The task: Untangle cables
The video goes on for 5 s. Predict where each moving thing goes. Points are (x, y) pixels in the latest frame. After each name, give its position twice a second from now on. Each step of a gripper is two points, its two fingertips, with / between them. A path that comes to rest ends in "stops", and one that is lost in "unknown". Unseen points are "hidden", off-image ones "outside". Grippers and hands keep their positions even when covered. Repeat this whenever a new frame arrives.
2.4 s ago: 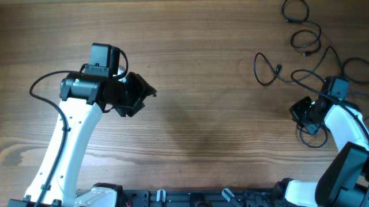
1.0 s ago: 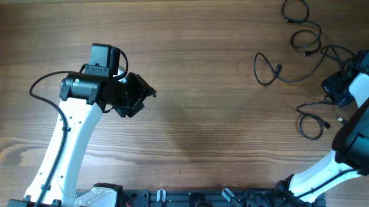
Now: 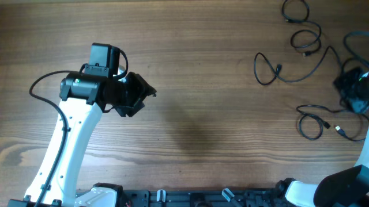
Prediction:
robot's left gripper: (144, 104)/(155, 91) (144, 104)/(155, 92) (144, 104)/(155, 91) (144, 103)/(155, 90) (144, 103)/(155, 90) (144, 103)/(155, 90) (144, 103)/(155, 90) (143, 104)/(156, 88) (140, 108)/(159, 85) stops
robot's right gripper: (335, 86)/(342, 97) (308, 108)/(311, 115) (302, 111)/(306, 118) (313, 87)/(326, 109) (309, 111)/(317, 122) (313, 114)/(313, 114) (317, 104)/(318, 115) (317, 90)/(329, 118) (294, 110)/(309, 136) (286, 128)/(302, 157) (288, 126)/(304, 154)

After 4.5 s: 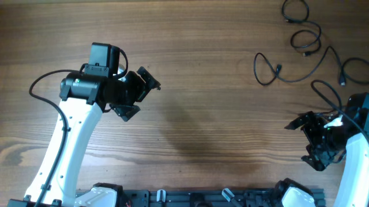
robot's right gripper: (286, 128)/(302, 157) (288, 126)/(304, 154) (290, 121)/(307, 149) (273, 96)/(296, 113) (256, 99)/(277, 104) (259, 101)/(284, 98) (272, 109)/(301, 110) (260, 109)/(290, 105) (258, 108)/(289, 101) (260, 108)/(292, 102) (264, 107)/(297, 103)

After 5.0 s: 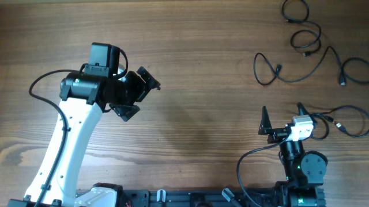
robot's left gripper: (140, 108)/(159, 85) (140, 108)/(159, 85) (140, 108)/(159, 85) (138, 107)/(157, 84) (127, 99)/(154, 89) (129, 94)/(156, 90) (121, 105)/(150, 102) (118, 110)/(147, 108) (114, 115)/(144, 114) (110, 123)/(139, 121) (108, 125)/(137, 125)

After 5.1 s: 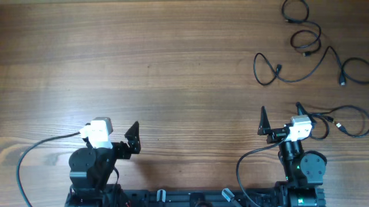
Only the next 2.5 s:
robot's left gripper: (108, 123)/(136, 123) (104, 108)/(133, 110) (97, 110)/(128, 110) stops

